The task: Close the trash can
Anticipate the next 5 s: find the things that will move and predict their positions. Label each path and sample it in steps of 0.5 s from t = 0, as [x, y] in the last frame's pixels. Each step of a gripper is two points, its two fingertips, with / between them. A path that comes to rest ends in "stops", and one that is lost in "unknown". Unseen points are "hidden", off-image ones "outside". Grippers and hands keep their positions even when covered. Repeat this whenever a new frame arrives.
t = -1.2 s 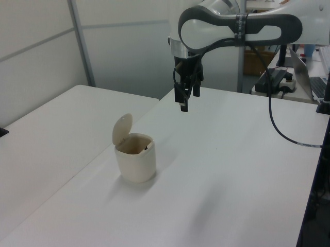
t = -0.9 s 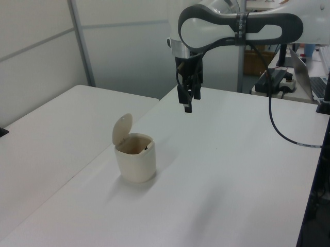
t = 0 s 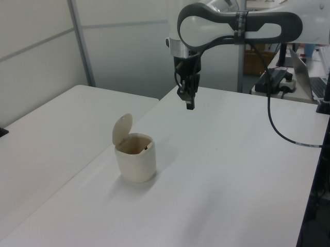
cream trash can lid: [122, 129] [122, 129] [122, 129] [123, 130] [130, 138] [133, 142] stops
gripper: [191, 108]/[190, 108] [152, 95]/[152, 95] [121, 102]/[121, 103] [118, 118]/[118, 118] [135, 130]/[135, 130] [147, 142]/[147, 142] [147, 142]/[147, 142] [158, 130]/[158, 130] [184, 116]/[184, 116] [193, 106]/[186, 113] [196, 100]/[183, 113]

